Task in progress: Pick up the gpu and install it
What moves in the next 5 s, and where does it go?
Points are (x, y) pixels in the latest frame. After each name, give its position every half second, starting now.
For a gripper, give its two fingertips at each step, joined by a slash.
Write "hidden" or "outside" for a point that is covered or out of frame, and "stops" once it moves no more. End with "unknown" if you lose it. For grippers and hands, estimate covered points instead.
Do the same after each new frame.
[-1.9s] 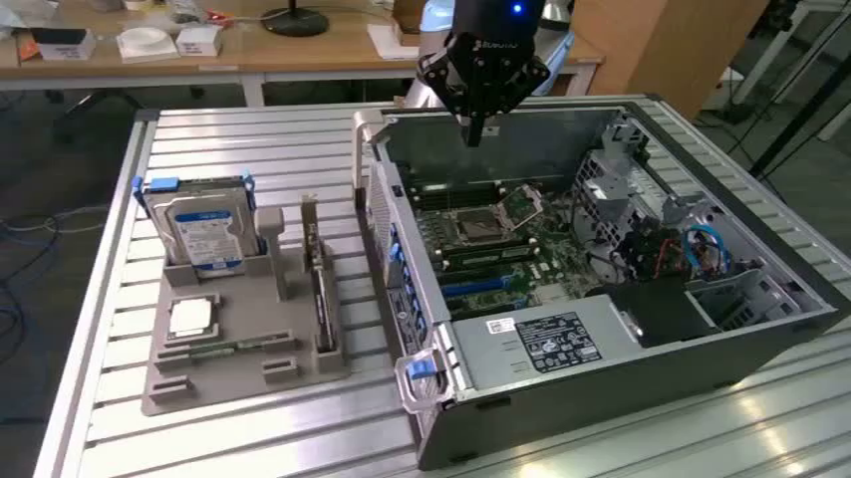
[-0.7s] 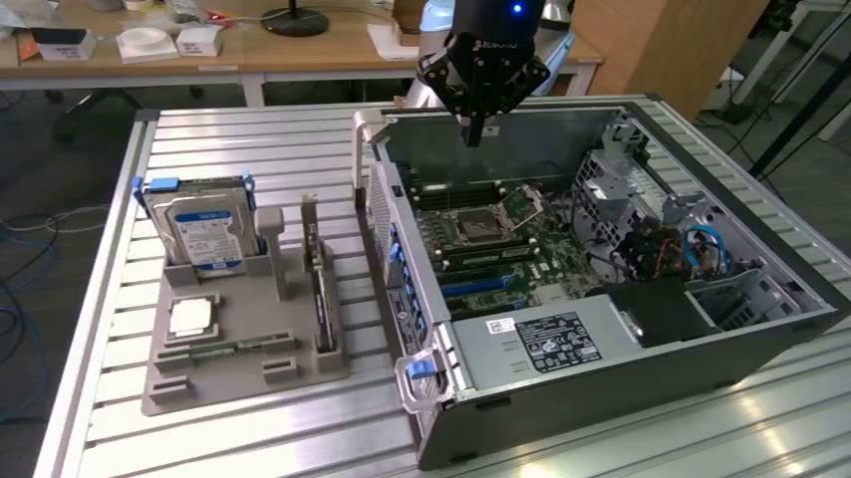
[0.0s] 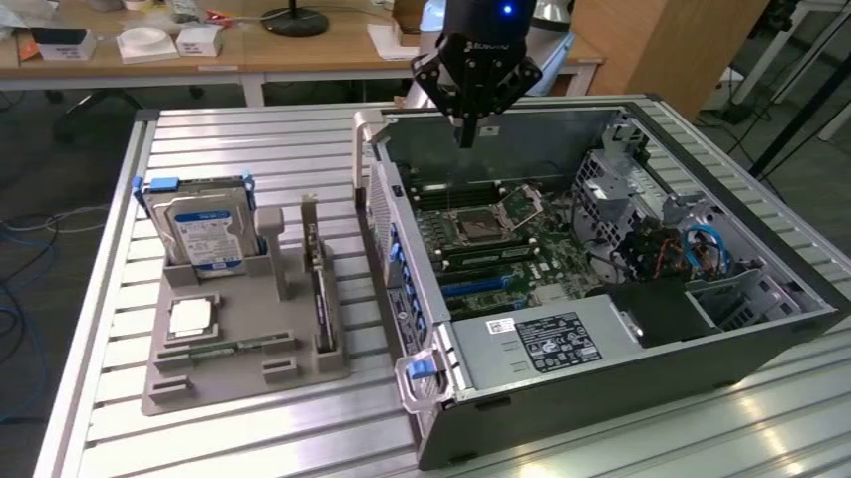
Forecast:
gripper: (462, 146)/(462, 147) (457, 148)/(456, 148) (452, 148)/(452, 148) (448, 149)/(447, 149) (444, 150)/(443, 150) (439, 151)/(438, 151) (432, 152)/(432, 152) (426, 153)/(426, 153) (419, 154)/(419, 154) (413, 155)/(412, 155) (407, 156)/(406, 156)

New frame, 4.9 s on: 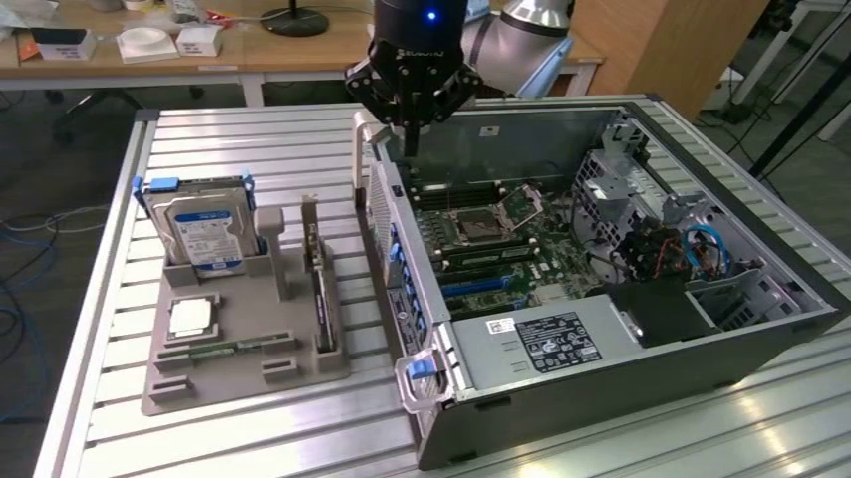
gripper: (408, 156)/(407, 156) (401, 157)/(401, 157) (394, 158)/(393, 158) (387, 160)/(387, 160) (381, 161)/(381, 161) (376, 161)/(375, 162) (371, 162)/(370, 162) (366, 163)/(365, 163) (361, 164)/(360, 164) (356, 165)/(355, 165) (351, 166)/(350, 166)

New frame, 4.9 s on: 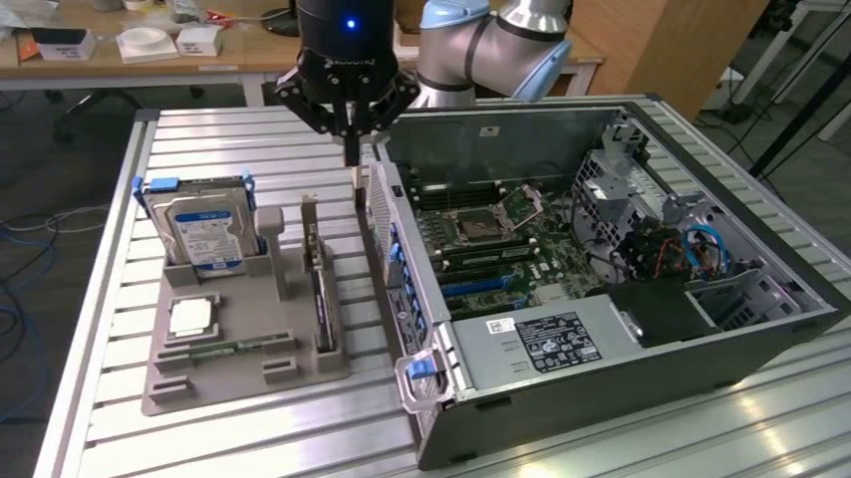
gripper: (352, 166)/(351, 166) (346, 167)/(346, 167) (341, 168)/(340, 168) (336, 169)/(335, 169) (331, 170)/(331, 170) (327, 171)/(326, 171) (322, 171)/(322, 171) (322, 171)/(321, 171) (322, 171)/(321, 171) (326, 171)/(317, 172) (335, 170)/(307, 172)

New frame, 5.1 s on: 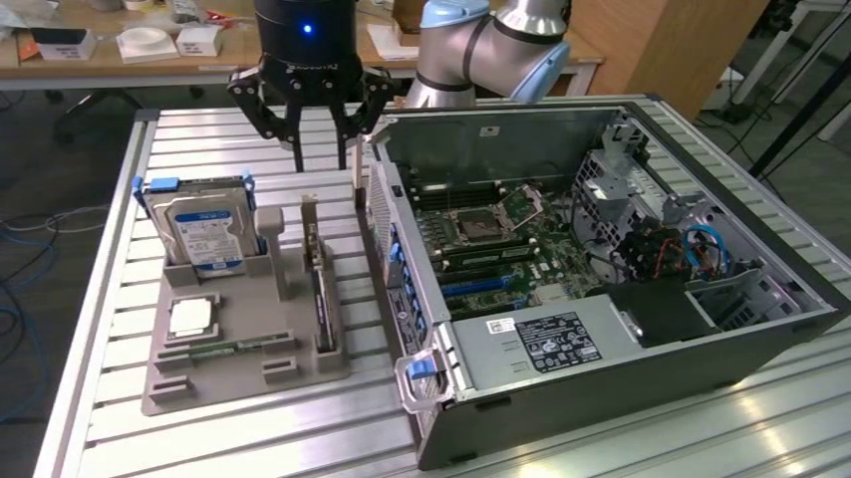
gripper: (337, 170)/(306, 172) (340, 169)/(302, 172) (340, 170)/(302, 172) (340, 171)/(303, 173) (340, 174)/(303, 176) (340, 177)/(303, 179) (340, 179)/(303, 182) (340, 182)/(304, 185) (341, 184)/(304, 187) stops

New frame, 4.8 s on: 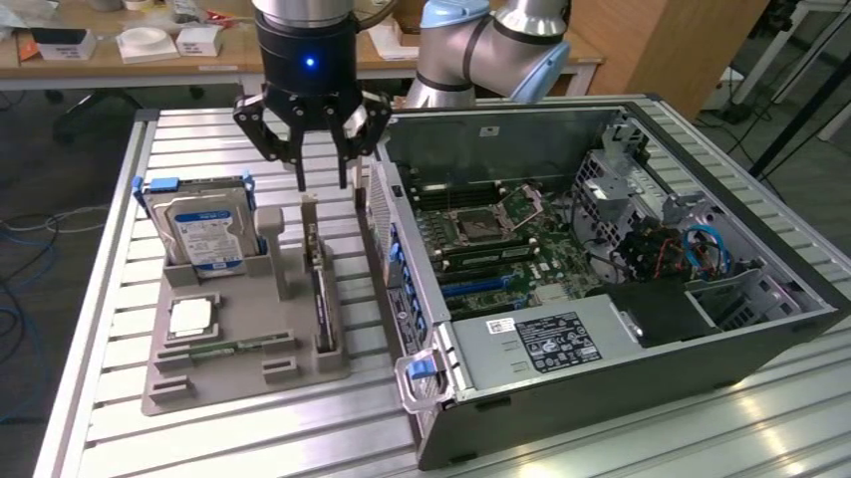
gripper: (341, 188)/(305, 191) (341, 191)/(305, 193) (342, 192)/(305, 195) (342, 193)/(305, 196) (342, 194)/(305, 196) (342, 196)/(306, 199) (342, 199)/(306, 201) (343, 202)/(306, 205) (343, 206)/(307, 209) (344, 210)/(307, 212) (345, 213)/(308, 216)

